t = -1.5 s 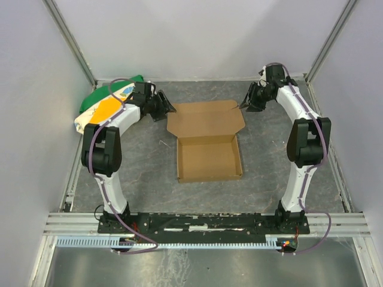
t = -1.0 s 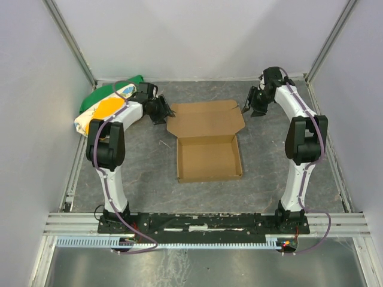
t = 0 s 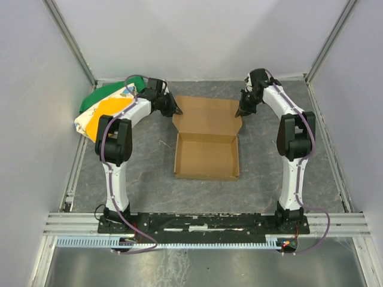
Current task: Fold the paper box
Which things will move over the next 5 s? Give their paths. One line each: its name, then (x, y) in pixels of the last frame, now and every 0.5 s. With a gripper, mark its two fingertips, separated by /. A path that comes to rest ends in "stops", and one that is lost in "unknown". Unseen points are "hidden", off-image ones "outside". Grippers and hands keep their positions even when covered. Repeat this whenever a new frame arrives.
brown cardboard box: (207, 139) (206, 142) (205, 145) (204, 148) (204, 151) (205, 153) (205, 155) (206, 158) stops
robot's left gripper: (181, 114)/(183, 113) (182, 119)/(184, 119) (175, 119)/(186, 118) (169, 97)/(186, 96) (191, 76)/(206, 79) (202, 91)/(210, 101) (203, 99)/(208, 106) (205, 104)/(208, 110) (202, 104)/(208, 113) (203, 103)/(209, 112) (202, 107)/(207, 114)
robot's right gripper: (236, 115)/(236, 115) (236, 126)/(236, 126) (236, 124)/(236, 124) (238, 127)/(238, 127) (238, 130)/(238, 130) (238, 131)/(238, 131) (238, 132)/(238, 132) stops

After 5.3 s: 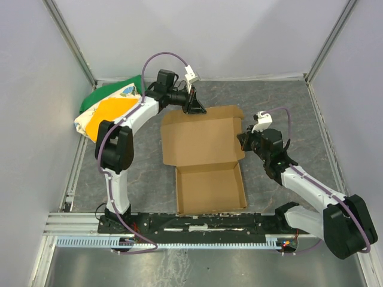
brown cardboard box: (205, 161) (212, 156) (214, 148) (210, 147) (211, 141) (210, 139) (210, 141) (210, 142) (210, 143) (211, 136) (207, 134)
robot's left gripper: (206, 111)/(206, 112) (205, 109)/(205, 109) (210, 103)/(210, 103) (208, 103)/(208, 103) (210, 97)/(210, 97) (212, 98)/(212, 98) (212, 113)/(212, 113) (212, 113)/(212, 113) (212, 113)/(212, 114) (214, 109)/(214, 109) (215, 112)/(215, 112)
robot's right gripper: (237, 135)/(237, 135) (230, 131)/(237, 130) (248, 131)/(255, 132) (252, 147)/(259, 148) (240, 157)/(248, 158) (241, 160)/(242, 160) (236, 157)/(242, 159) (244, 150)/(254, 152) (254, 139)/(254, 139) (236, 120)/(236, 120) (233, 131)/(233, 131)

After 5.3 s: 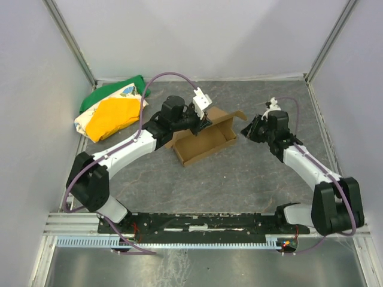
brown cardboard box: (203, 135) (203, 137) (203, 137) (201, 130) (199, 148) (196, 157) (193, 162) (191, 164) (191, 164) (191, 164) (193, 161)
robot's left gripper: (211, 122)/(211, 122) (211, 124)/(211, 124) (204, 113)/(212, 122) (163, 110)/(178, 112) (143, 138)/(158, 133) (139, 130)/(154, 124) (131, 114)/(148, 109) (121, 125)/(138, 121) (125, 130)/(143, 126) (128, 132)/(145, 129) (137, 140)/(155, 137)
robot's right gripper: (241, 131)/(245, 132) (233, 133)/(239, 135) (229, 136)/(234, 138) (226, 139)/(228, 140) (223, 148)/(234, 150) (240, 157)/(254, 158) (205, 180)/(220, 166) (189, 198)/(198, 178) (186, 201)/(194, 182) (195, 179)/(202, 171) (216, 152)/(222, 148)

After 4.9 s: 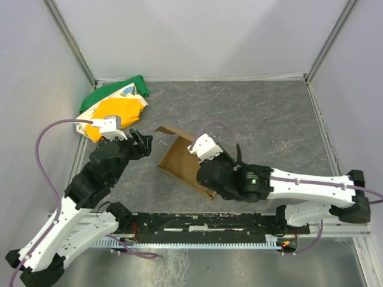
brown cardboard box: (192, 162) (195, 156) (199, 150) (200, 147) (201, 144) (199, 141) (196, 139) (195, 140) (198, 147) (203, 155) (205, 159)
robot's left gripper: (134, 138)/(152, 135) (138, 141)/(155, 136) (131, 129)/(145, 121) (137, 106)/(145, 97) (153, 92)/(159, 85) (166, 99)/(168, 92) (176, 101)/(178, 94) (174, 111)/(176, 104) (163, 123)/(169, 118) (149, 134)/(156, 128) (147, 130)/(156, 125)
robot's right gripper: (213, 154)/(220, 150) (216, 148)/(222, 145) (220, 138)/(224, 136) (225, 128)/(225, 128) (221, 132)/(221, 132) (223, 126)/(223, 126) (222, 121)/(222, 121) (218, 125)/(218, 125) (216, 143)/(216, 143) (220, 162)/(220, 162) (218, 178)/(221, 175)

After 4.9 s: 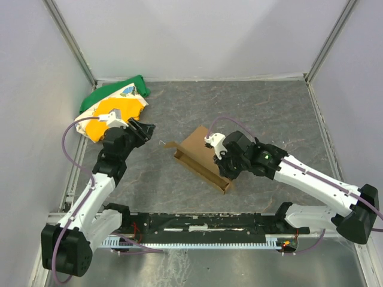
brown cardboard box: (205, 158) (208, 159) (208, 159) (208, 160) (210, 157) (210, 145) stops
robot's left gripper: (146, 130)/(154, 125) (155, 119)/(162, 114) (178, 130)/(188, 129) (180, 147)/(190, 146) (183, 149)/(192, 148) (178, 149)/(189, 147) (169, 140)/(182, 138) (165, 160)/(178, 158) (173, 156)/(184, 154) (179, 157)/(189, 155) (180, 159)/(190, 157)
robot's right gripper: (220, 175)/(220, 174) (216, 177)/(233, 164) (225, 162)/(246, 165) (226, 168)/(246, 173) (224, 160)/(244, 165) (221, 137)/(241, 139) (234, 147)/(255, 149) (237, 161)/(257, 163) (232, 163)/(251, 164) (230, 166)/(249, 166) (227, 162)/(245, 162)

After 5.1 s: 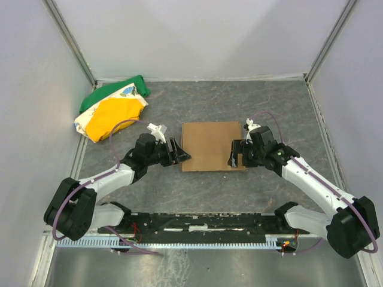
robot's left gripper: (180, 159)/(190, 157) (177, 162)/(189, 160) (182, 162)/(192, 161) (184, 160)/(194, 158) (185, 161)/(195, 158) (183, 162)/(193, 159) (183, 167)/(193, 165) (181, 171)/(191, 169) (184, 170)/(192, 167) (186, 163)/(194, 160) (184, 166)/(193, 164)
robot's right gripper: (229, 162)/(247, 162) (231, 163)/(250, 163) (225, 164)/(244, 164) (228, 164)/(246, 165) (230, 165)/(249, 165) (229, 166)/(247, 167) (229, 167)/(248, 168) stops

